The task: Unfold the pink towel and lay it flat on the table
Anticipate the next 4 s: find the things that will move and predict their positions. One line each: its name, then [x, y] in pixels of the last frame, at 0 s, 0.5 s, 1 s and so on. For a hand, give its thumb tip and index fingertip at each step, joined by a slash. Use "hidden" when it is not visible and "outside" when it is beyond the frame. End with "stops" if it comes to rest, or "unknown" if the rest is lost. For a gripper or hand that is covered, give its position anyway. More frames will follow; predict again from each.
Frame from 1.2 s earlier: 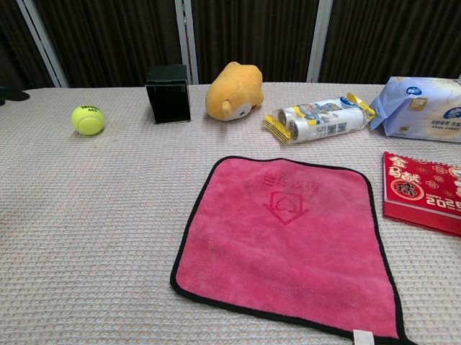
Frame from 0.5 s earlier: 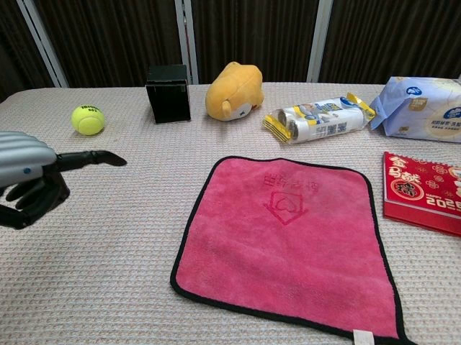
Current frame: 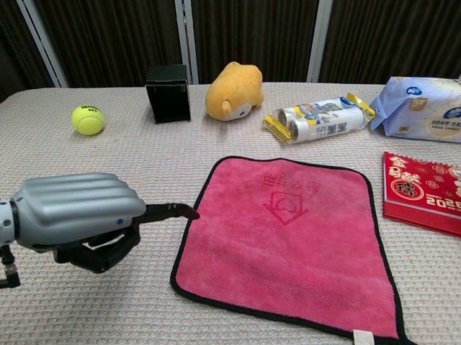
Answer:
five-fingered robot hand: [103, 268]/[199, 216] [144, 299]/[230, 257] [153, 301]/[221, 274] [145, 308]/[209, 285] [132, 313]/[198, 290] [146, 296]/[206, 267] [105, 265]/[169, 189] outside outside

